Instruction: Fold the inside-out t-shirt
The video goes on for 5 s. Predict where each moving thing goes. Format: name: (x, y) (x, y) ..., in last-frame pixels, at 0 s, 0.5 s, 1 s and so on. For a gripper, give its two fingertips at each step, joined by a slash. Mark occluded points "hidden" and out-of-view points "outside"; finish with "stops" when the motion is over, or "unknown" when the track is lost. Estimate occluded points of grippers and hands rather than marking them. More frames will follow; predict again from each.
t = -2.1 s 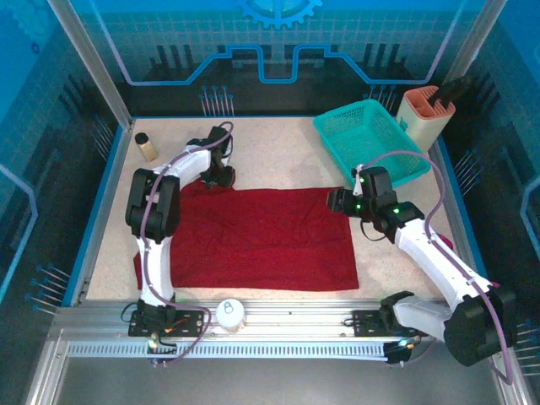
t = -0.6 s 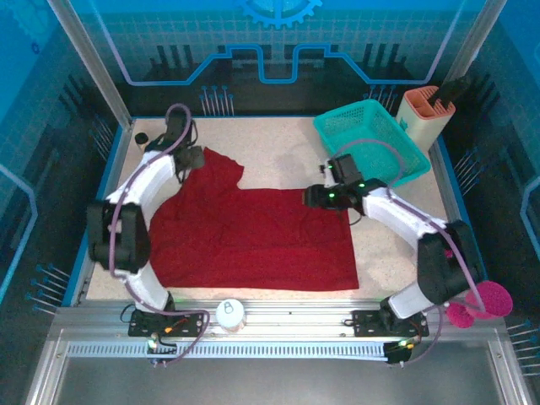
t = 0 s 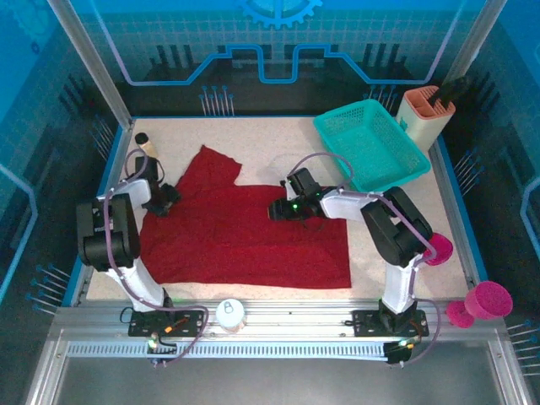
dark red t-shirt: (239, 230) (225, 228) (225, 228) (225, 228) (225, 228) (226, 227) (226, 224) (226, 211) (224, 221) (229, 233) (231, 235)
robot's left gripper: (168, 209)/(176, 201) (143, 235)/(153, 224) (157, 160)/(171, 153) (168, 165)/(184, 162) (166, 155)/(182, 153) (173, 160)/(181, 159) (177, 158)/(177, 158) (163, 129)/(163, 129) (160, 163)/(161, 163) (167, 200)/(167, 200) (146, 211)/(156, 209)
robot's right gripper: (272, 215)/(285, 214) (255, 206)/(269, 206) (295, 158)/(309, 146) (309, 170)/(314, 153) (317, 177)/(318, 160) (316, 181)/(314, 166) (313, 169)/(313, 169) (320, 151)/(320, 150) (325, 171)/(325, 170) (328, 181)/(328, 180) (338, 188)/(337, 185)

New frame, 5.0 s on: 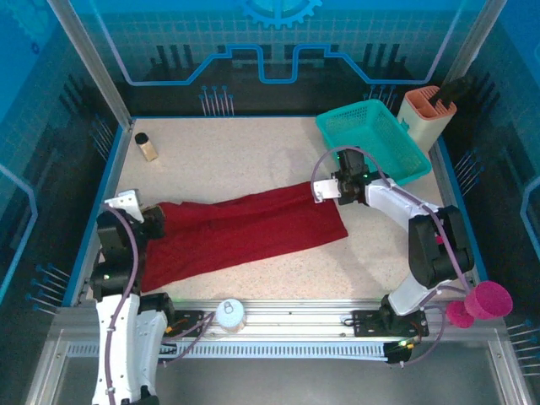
dark red t-shirt: (231, 235) (232, 234) (231, 232) (219, 226) (215, 213) (224, 207) (243, 208) (252, 208) stops
robot's left gripper: (147, 211)/(156, 208) (151, 210)/(164, 202) (194, 210)/(212, 200) (174, 240)/(192, 223) (174, 253)/(189, 235) (198, 255)/(215, 243) (245, 260)/(265, 255) (313, 274)/(335, 269) (214, 231)/(227, 218) (201, 248)/(209, 240) (198, 254)/(202, 249)
robot's right gripper: (338, 188)/(337, 184) (340, 190)/(341, 177) (304, 189)/(327, 194) (283, 196)/(296, 207) (251, 159)/(265, 166) (261, 138)/(274, 144) (262, 130)/(275, 136) (280, 128)/(292, 135) (253, 165)/(267, 164) (222, 223)/(233, 214) (228, 221)/(229, 221)

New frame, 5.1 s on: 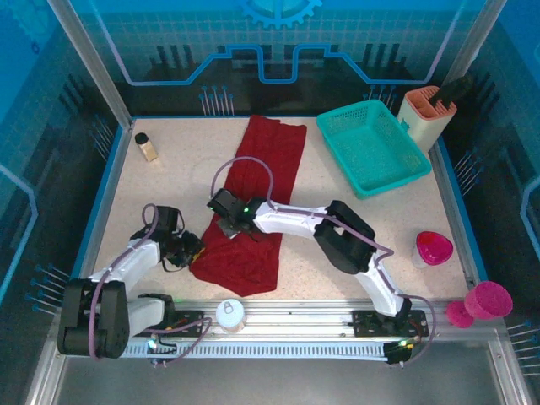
robot's left gripper: (198, 254)/(202, 249) (204, 254)/(207, 251) (202, 257)/(209, 252) (202, 256)/(203, 255) (199, 257)/(199, 257) (198, 248)/(210, 241) (207, 250)/(207, 250) (194, 246)/(210, 236) (207, 259)/(222, 252) (202, 267)/(211, 262) (186, 255)/(186, 254)
robot's right gripper: (232, 221)/(233, 220) (282, 196)/(289, 196) (272, 205)/(285, 201) (265, 235)/(271, 231) (300, 248)/(313, 246) (278, 233)/(294, 231) (288, 252)/(289, 252) (266, 241)/(267, 241) (272, 231)/(272, 231) (275, 225)/(276, 226) (269, 235)/(270, 236)

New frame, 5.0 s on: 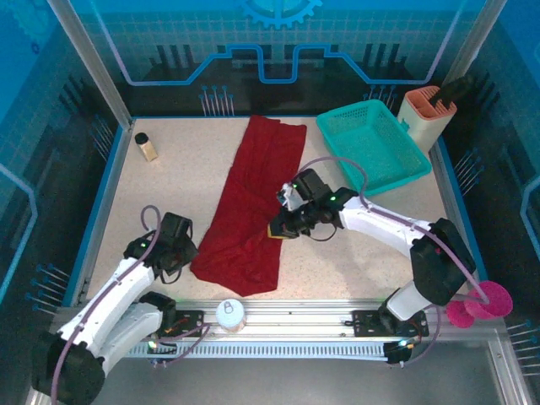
robot's left gripper: (186, 255)/(186, 254) (199, 264)/(216, 255) (196, 266)/(216, 256) (194, 266)/(213, 252) (205, 265)/(210, 261) (200, 258)/(200, 258) (192, 271)/(204, 259) (196, 266)/(208, 257) (189, 253)/(190, 253) (188, 269)/(205, 256) (191, 269)/(197, 263)
robot's right gripper: (270, 235)/(271, 235) (285, 258)/(299, 262) (272, 219)/(283, 218) (270, 209)/(277, 206) (274, 213)/(275, 212) (283, 199)/(286, 198) (269, 218)/(279, 212) (261, 257)/(270, 248) (266, 256)/(266, 256) (271, 268)/(278, 255) (262, 266)/(263, 264)

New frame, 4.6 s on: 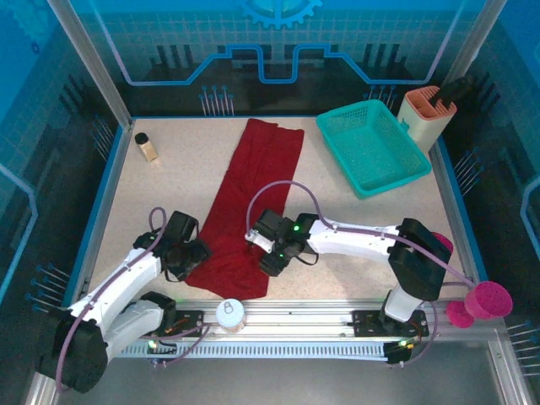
dark red t-shirt: (246, 212) (246, 212) (244, 212) (238, 217) (238, 217) (238, 217) (240, 217) (242, 217) (249, 211) (270, 215) (280, 220)
robot's left gripper: (189, 270)/(206, 257) (195, 262)/(195, 262) (188, 262)/(188, 262) (189, 269)/(200, 257) (235, 251)/(244, 248) (237, 257)/(242, 256) (246, 258)/(254, 256) (228, 247)/(244, 242) (222, 262)/(236, 257) (274, 267)/(288, 268) (301, 262)/(302, 293)
robot's right gripper: (268, 268)/(276, 254) (265, 262)/(266, 261) (268, 257)/(269, 255) (269, 228)/(277, 224) (262, 225)/(270, 222) (270, 213)/(270, 213) (276, 213)/(285, 210) (260, 221)/(267, 220) (277, 192)/(284, 192) (298, 171)/(314, 161) (321, 212)/(325, 178)

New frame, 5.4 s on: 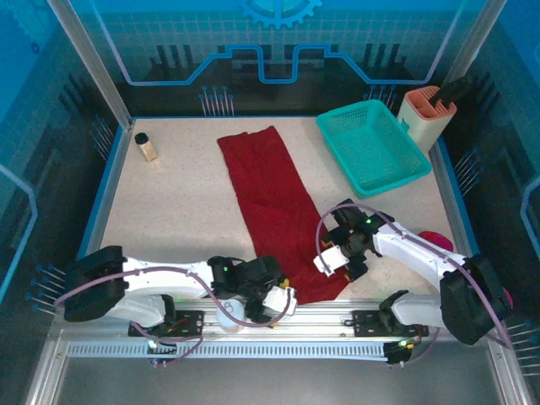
dark red t-shirt: (280, 220) (280, 220) (283, 224) (287, 228) (289, 230) (286, 224) (282, 217) stops
robot's left gripper: (286, 290)/(276, 319) (286, 288)/(278, 312) (282, 304)/(282, 304) (277, 300)/(277, 301) (262, 250)/(262, 251) (251, 215)/(251, 216) (250, 167)/(253, 170) (239, 158)/(252, 161) (244, 176)/(255, 182) (249, 178)/(256, 193) (246, 181)/(252, 193)
robot's right gripper: (345, 273)/(328, 247) (353, 280)/(330, 259) (337, 271)/(337, 270) (347, 278)/(346, 277) (349, 250)/(349, 249) (329, 220)/(329, 219) (303, 181)/(303, 180) (298, 164)/(309, 149) (297, 171)/(306, 153) (305, 182)/(300, 158) (302, 186)/(298, 166)

